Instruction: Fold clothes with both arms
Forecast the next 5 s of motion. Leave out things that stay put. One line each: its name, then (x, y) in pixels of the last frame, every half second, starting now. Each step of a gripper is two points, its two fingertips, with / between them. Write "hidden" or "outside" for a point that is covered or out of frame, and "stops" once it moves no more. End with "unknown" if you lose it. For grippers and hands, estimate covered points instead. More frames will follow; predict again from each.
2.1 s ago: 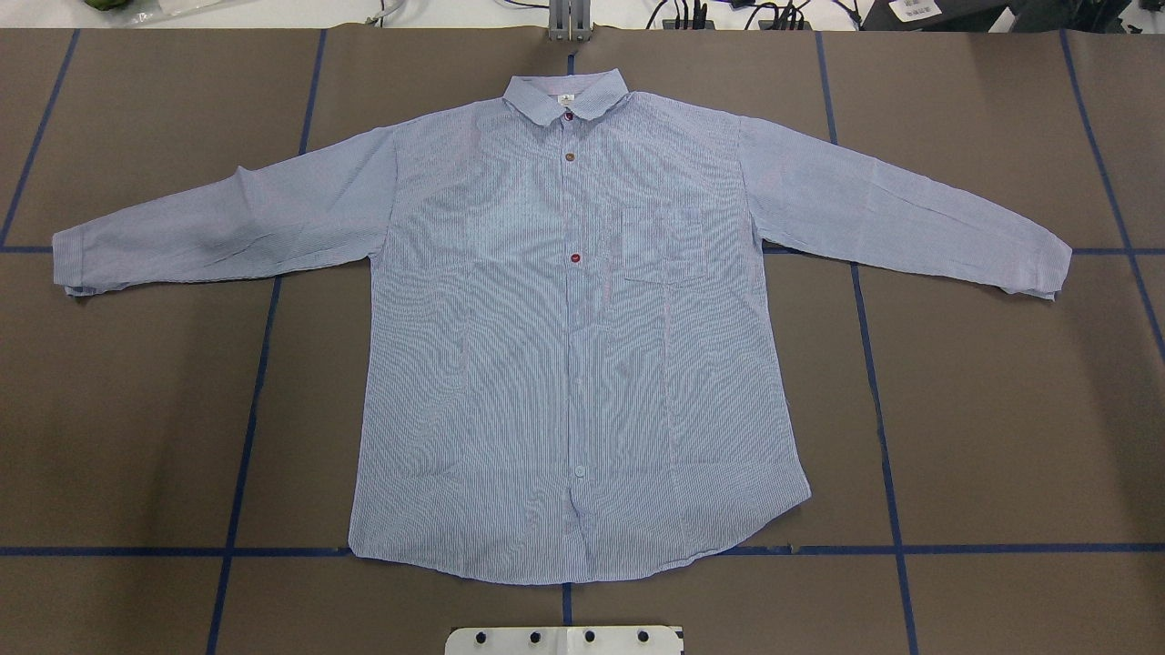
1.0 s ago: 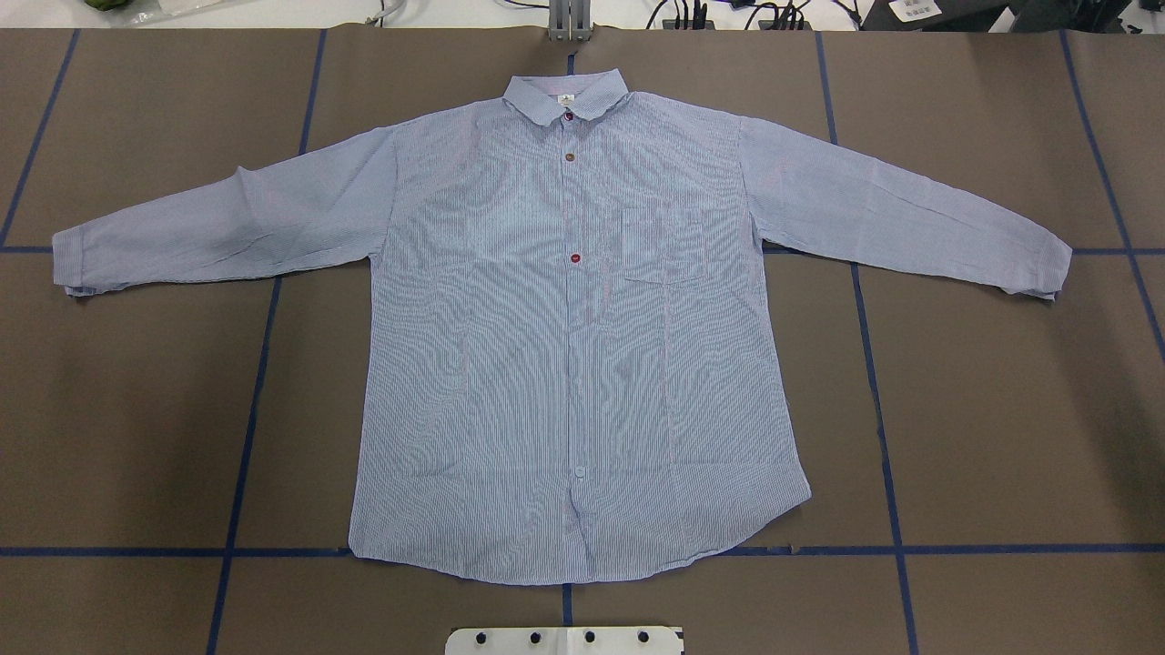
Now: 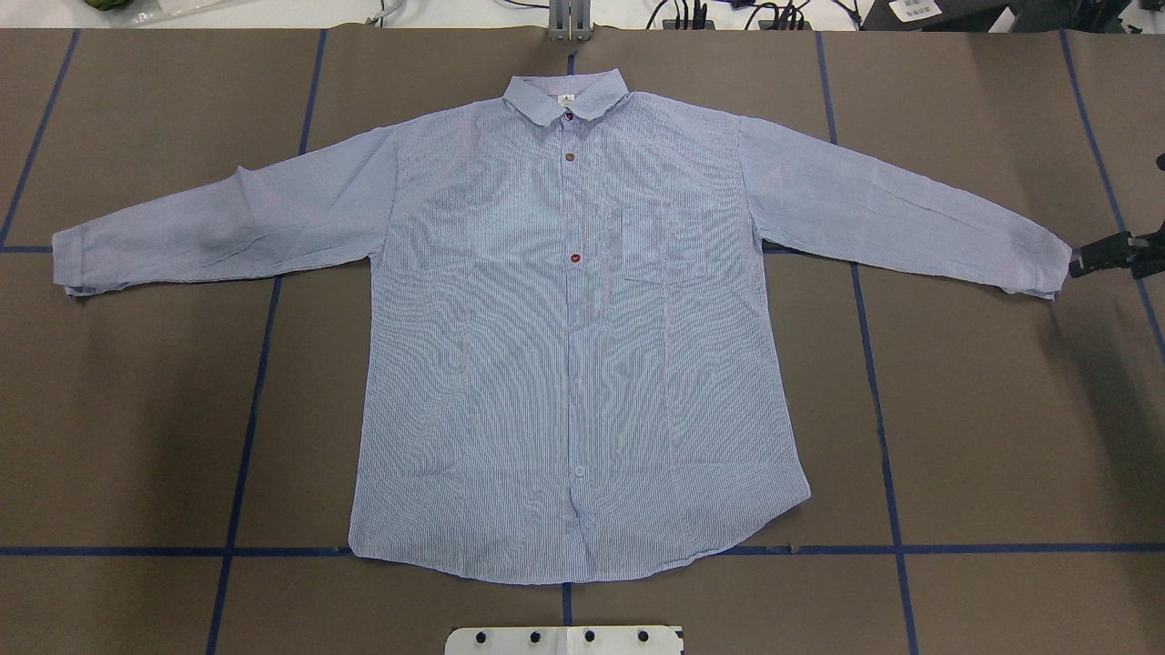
light blue striped shirt: (572, 317) (572, 317) (572, 317) (572, 317) (572, 317) (572, 317) (572, 317) (570, 316) (562, 315) (544, 319) (535, 324)
robot's right gripper: (1076, 270)/(1135, 270) (1046, 275)/(1097, 274) (1041, 282)/(1076, 281) (1033, 291)/(1063, 289) (1032, 287)/(1055, 286) (1042, 278)/(1058, 278) (1053, 271)/(1053, 271) (1041, 227)/(1041, 227) (957, 138)/(958, 138) (778, 81)/(778, 81) (613, 81)/(614, 81)

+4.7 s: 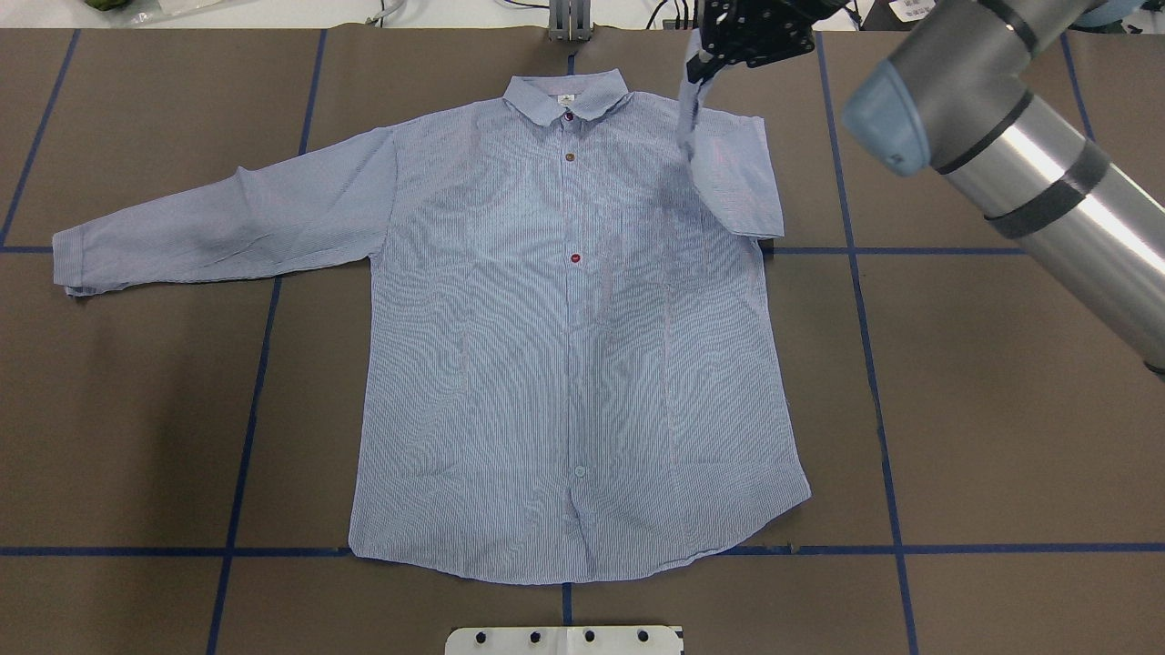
robot's left gripper: outside outside outside outside outside outside outside outside outside outside outside/(32, 198)
robot's right gripper: (693, 77)/(693, 77) (569, 94)/(570, 94) (521, 120)/(522, 120) (501, 150)/(502, 150) (475, 176)/(476, 176) (451, 191)/(452, 191) (451, 194)/(452, 194) (449, 200)/(464, 200) (410, 196)/(477, 194) (509, 180)/(579, 180) (642, 160)/(715, 154)

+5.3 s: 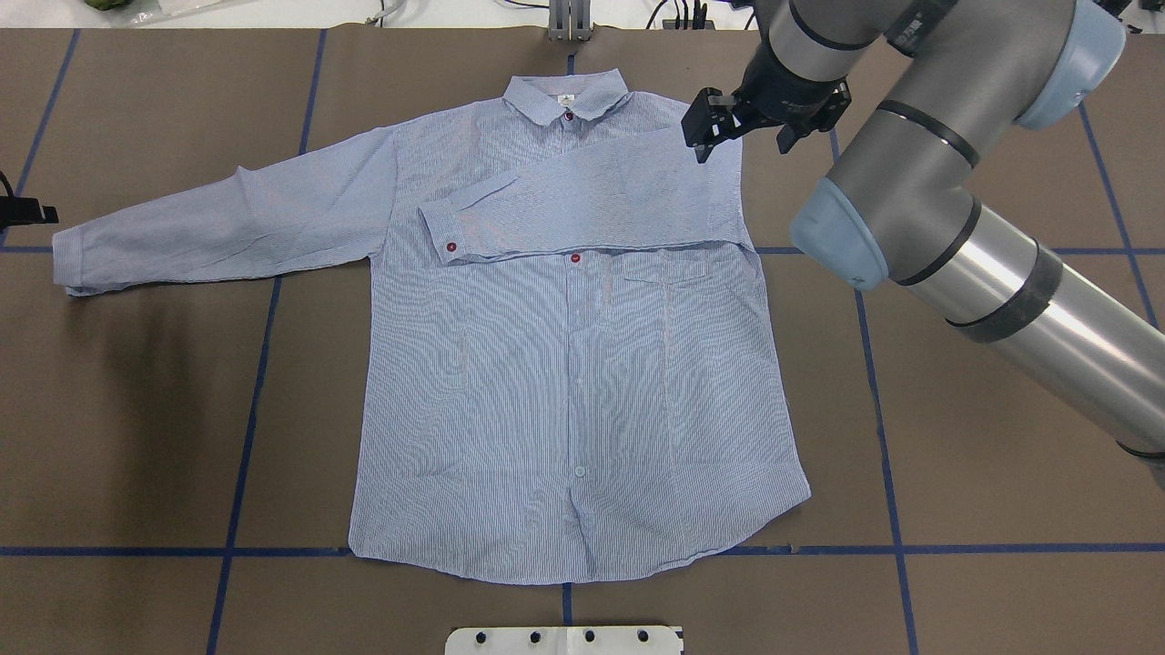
light blue striped shirt: (533, 326) (533, 326) (533, 326) (533, 326) (533, 326) (533, 326) (533, 326) (534, 326) (543, 327) (554, 330) (566, 334)
robot's left gripper: outside/(51, 215) (29, 241)/(74, 235) (38, 246)/(75, 241) (39, 250)/(74, 245) (44, 253)/(71, 249) (54, 252)/(68, 250) (65, 252)/(66, 251) (94, 244)/(95, 244) (153, 184)/(153, 184) (273, 88)/(274, 87) (458, 54)/(459, 54)
robot's right gripper: (698, 156)/(772, 147) (716, 158)/(792, 149) (712, 161)/(787, 152) (709, 165)/(785, 155) (708, 167)/(783, 156) (709, 168)/(785, 158) (709, 169)/(785, 158) (742, 170)/(817, 161) (828, 186)/(904, 176) (930, 201)/(1003, 179) (986, 203)/(1059, 176)

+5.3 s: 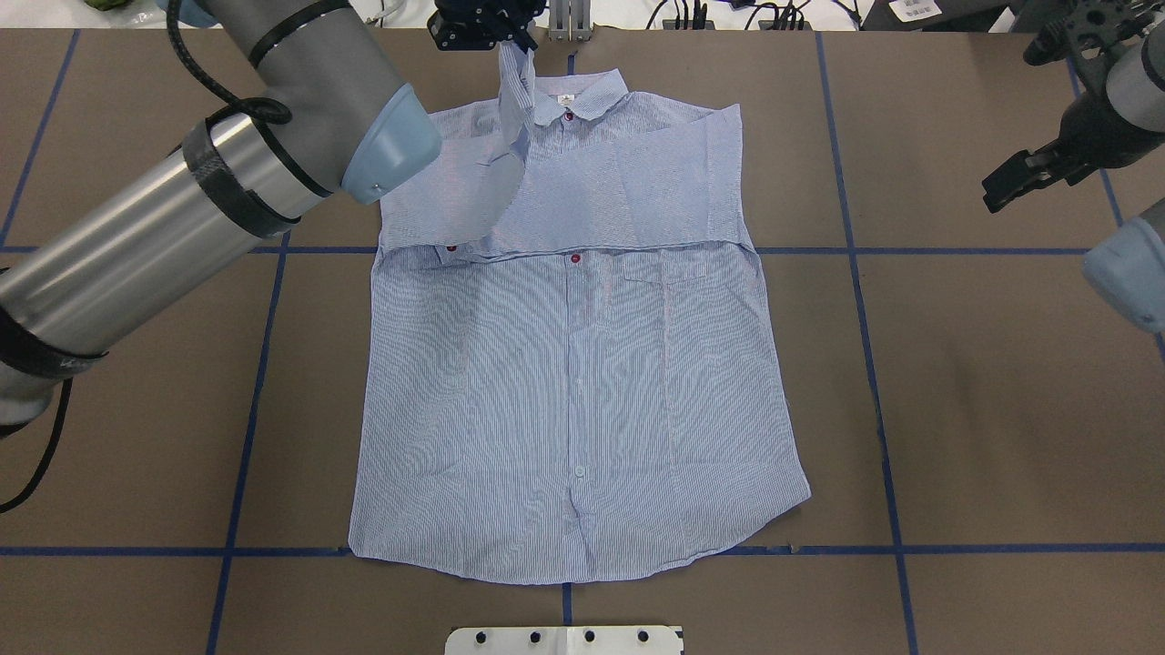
robot's left gripper: (525, 46)/(526, 45) (564, 78)/(564, 78) (616, 153)/(617, 152) (670, 200)/(670, 199) (679, 205)/(722, 184) (615, 233)/(675, 203) (512, 258)/(578, 230) (424, 282)/(495, 264) (411, 282)/(482, 266) stops
robot's right gripper: (992, 204)/(1065, 178) (993, 205)/(1067, 179) (994, 206)/(1067, 181) (993, 206)/(1067, 181) (994, 207)/(1068, 183) (976, 206)/(1053, 189) (909, 283)/(982, 277) (835, 390)/(907, 391) (782, 462)/(849, 462) (760, 470)/(815, 469) (763, 472)/(814, 471)

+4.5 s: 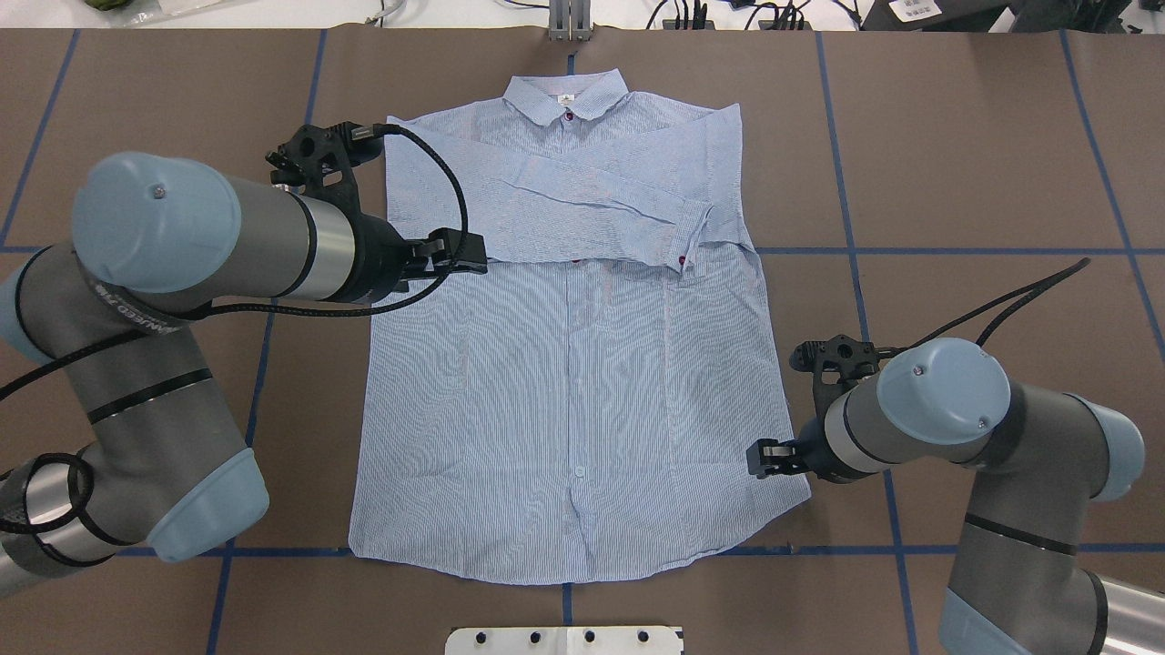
robot's left gripper: (409, 280)/(481, 263) (409, 278)/(480, 261) (408, 276)/(480, 259) (408, 274)/(480, 256) (407, 269)/(478, 252) (405, 266)/(476, 248) (372, 283)/(443, 266) (334, 381)/(404, 369) (325, 473)/(395, 465) (336, 515)/(394, 506) (344, 519)/(385, 513)
robot's right gripper: (761, 470)/(818, 469) (762, 471)/(814, 471) (767, 480)/(812, 480) (772, 484)/(812, 484) (778, 490)/(810, 490) (791, 493)/(793, 493) (780, 490)/(782, 490) (775, 485)/(776, 485) (771, 485)/(772, 485) stops

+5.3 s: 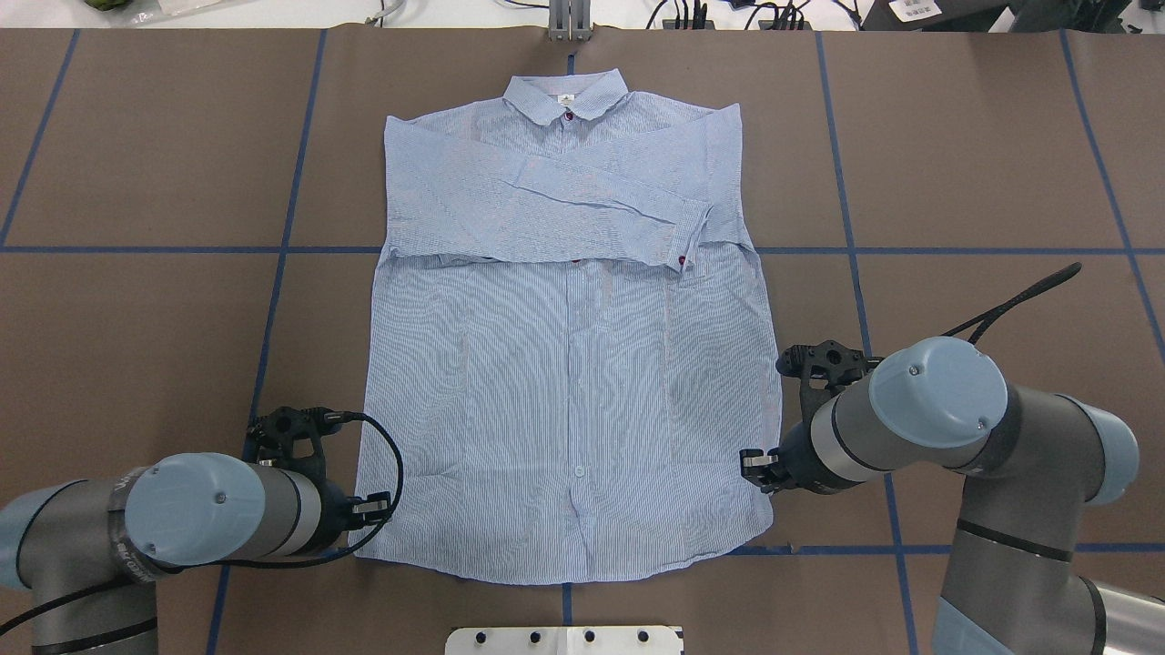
light blue striped shirt: (570, 340) (570, 340) (570, 340) (567, 344) (562, 366) (558, 397) (558, 397) (560, 370) (562, 342) (564, 320) (565, 297)
robot's left gripper: (342, 520)/(381, 513) (349, 519)/(372, 514) (362, 517)/(362, 517) (359, 517)/(359, 517) (342, 530)/(342, 530) (323, 580)/(323, 580) (336, 589)/(336, 589) (340, 462)/(340, 462) (332, 414)/(332, 414) (324, 395)/(324, 395) (311, 337)/(311, 337)
robot's right gripper: (765, 484)/(766, 484) (765, 483)/(767, 483) (764, 481)/(766, 481) (763, 480)/(764, 481) (767, 497)/(768, 497) (773, 541)/(775, 541) (782, 525)/(784, 525) (784, 453)/(785, 454) (783, 396)/(784, 397) (789, 360)/(790, 360) (794, 305)/(795, 305)

